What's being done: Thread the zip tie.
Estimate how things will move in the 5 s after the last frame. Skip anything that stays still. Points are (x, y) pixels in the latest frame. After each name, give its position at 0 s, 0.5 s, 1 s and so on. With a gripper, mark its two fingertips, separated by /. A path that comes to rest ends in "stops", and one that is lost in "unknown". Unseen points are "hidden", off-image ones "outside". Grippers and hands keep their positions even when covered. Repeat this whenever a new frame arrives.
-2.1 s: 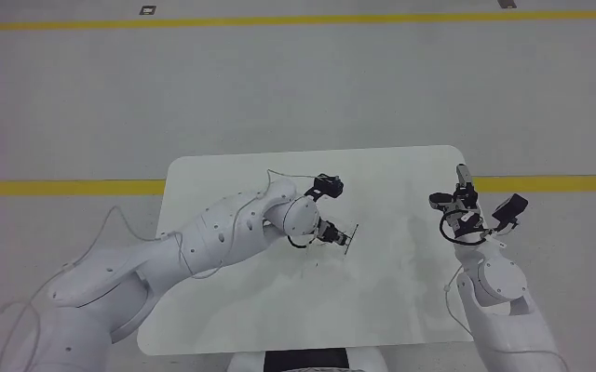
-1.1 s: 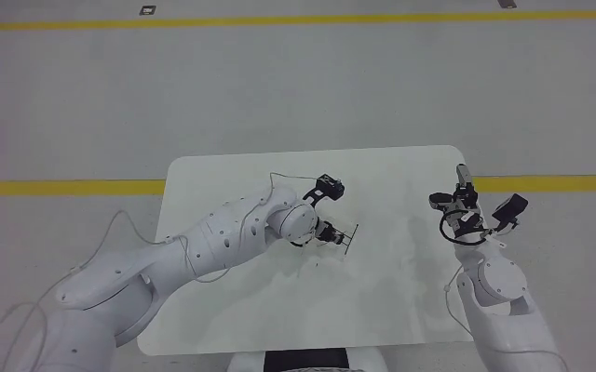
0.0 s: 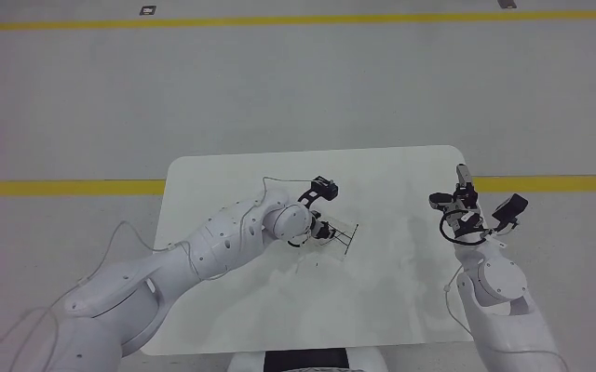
robot's left gripper: (314, 221)/(335, 235) (317, 221)/(335, 233) (322, 221)/(336, 231) (323, 224)/(334, 232) (324, 226)/(329, 230) (325, 225)/(326, 226) (326, 223)/(327, 224) (335, 225)/(336, 226) (335, 225)/(336, 226) (344, 228)/(344, 229) (343, 232)/(343, 233)

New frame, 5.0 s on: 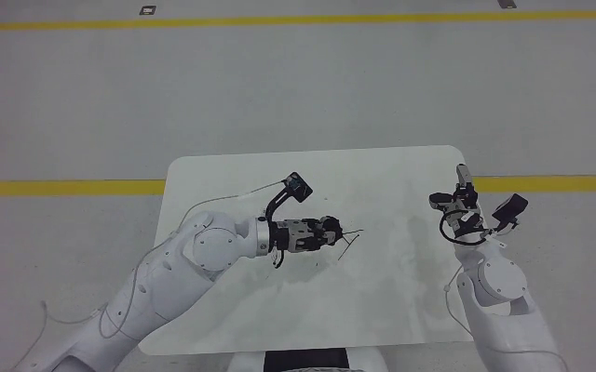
black zip tie: (347, 232) (340, 227) (302, 201) (259, 177) (243, 174) (242, 179) (248, 195) (260, 210) (265, 217) (269, 223) (270, 224)
robot's left gripper: (343, 232)/(343, 233) (342, 231)/(342, 231) (296, 201)/(296, 201) (239, 178)/(239, 178) (231, 177)/(231, 177) (217, 181)/(216, 181) (227, 193)/(226, 193) (239, 205)/(239, 205) (248, 214)/(248, 214) (252, 216)/(252, 216) (253, 217)/(252, 217)
robot's right gripper: (465, 162)/(438, 193) (465, 162)/(438, 193) (465, 162)/(438, 193) (465, 162)/(438, 193) (465, 161)/(438, 193) (389, 152)/(368, 178) (374, 158)/(355, 181) (343, 175)/(336, 190) (317, 193)/(313, 205) (306, 208)/(305, 215) (302, 210)/(302, 216)

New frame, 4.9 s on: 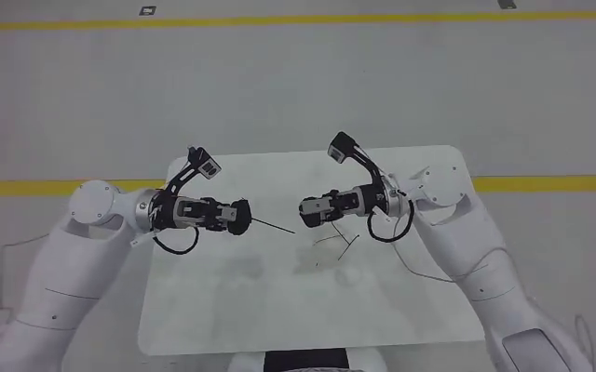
robot's right gripper: (303, 208)/(303, 215) (287, 221)/(289, 224) (280, 221)/(282, 222) (275, 218)/(276, 219) (267, 224)/(269, 224) (262, 223)/(263, 223) (257, 227)/(259, 227) (257, 227)/(258, 227) (259, 224)/(260, 224) (260, 224)/(260, 224) (265, 219)/(265, 220)

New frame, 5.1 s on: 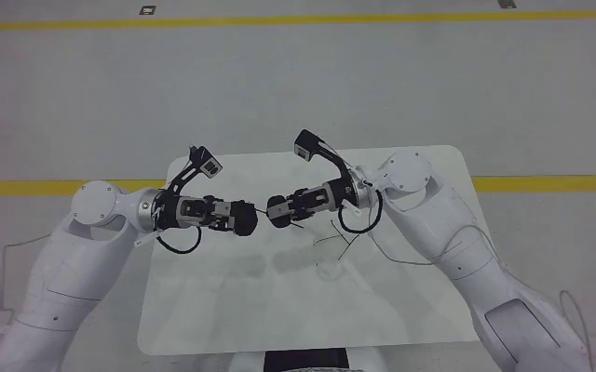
black zip tie: (278, 218) (291, 174) (296, 166) (301, 154) (302, 151) (296, 153) (291, 155) (286, 155) (283, 154) stops
robot's left gripper: (257, 220)/(245, 209) (254, 206)/(229, 195) (255, 206)/(231, 192) (266, 182)/(250, 173) (272, 184)/(262, 175) (279, 181)/(275, 174) (286, 179)/(285, 176) (289, 177)/(289, 177) stops
robot's right gripper: (266, 216)/(267, 216) (282, 166)/(282, 166) (287, 158)/(287, 158) (299, 136)/(299, 136) (297, 139)/(297, 139) (291, 143)/(291, 143) (285, 144)/(286, 144) (282, 143)/(282, 143) (278, 143)/(278, 143) stops

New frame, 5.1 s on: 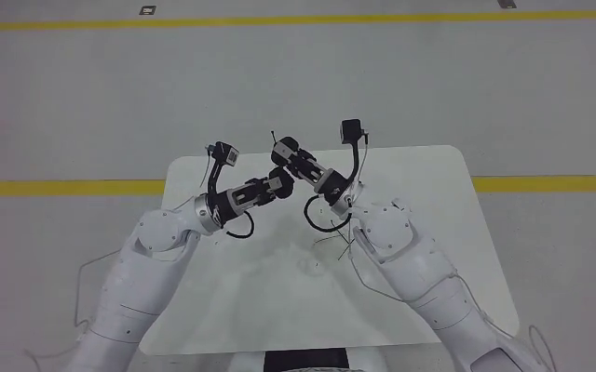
black zip tie: (278, 153) (278, 158) (266, 174) (266, 183) (265, 192) (265, 199) (272, 202) (280, 208) stops
robot's left gripper: (293, 178)/(293, 177) (292, 183)/(292, 183) (276, 200)/(276, 200) (265, 202)/(265, 201) (270, 218)/(270, 218) (268, 225)/(268, 225) (275, 230)/(275, 230) (280, 237)/(280, 237) (283, 242)/(283, 242) stops
robot's right gripper: (274, 144)/(274, 144) (277, 142)/(286, 148) (306, 134)/(305, 155) (307, 140)/(303, 163) (308, 139)/(300, 173) (303, 142)/(292, 184) (308, 141)/(292, 196) (305, 148)/(291, 204) (302, 153)/(290, 205) (301, 163)/(293, 209) (292, 180)/(289, 202)

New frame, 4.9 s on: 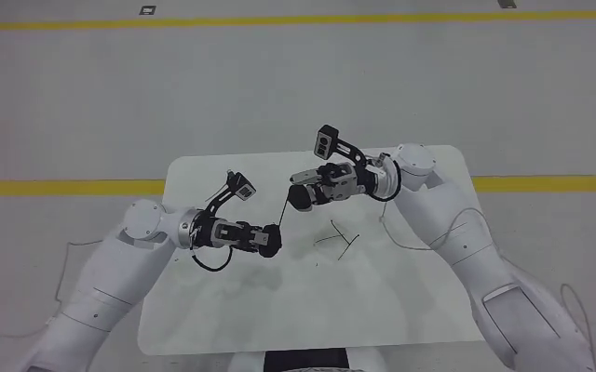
black zip tie: (283, 212) (283, 212) (283, 212) (283, 212) (283, 212) (283, 212) (283, 212) (287, 197) (291, 182) (289, 176) (286, 165)
robot's left gripper: (283, 242)/(283, 242) (283, 242)/(283, 242) (283, 242)/(283, 242) (283, 242)/(283, 242) (283, 242)/(283, 242) (283, 242)/(283, 242) (283, 242)/(283, 242) (287, 240)/(278, 235) (275, 208)/(254, 199) (273, 202)/(256, 193) (275, 183)/(250, 168)
robot's right gripper: (293, 178)/(290, 201) (289, 188)/(288, 202) (289, 189)/(288, 199) (288, 191)/(288, 198) (286, 193)/(285, 200) (286, 191)/(286, 197) (285, 193)/(285, 193) (291, 185)/(291, 186) (299, 162)/(299, 163) (301, 156)/(301, 157) (301, 149)/(301, 149)

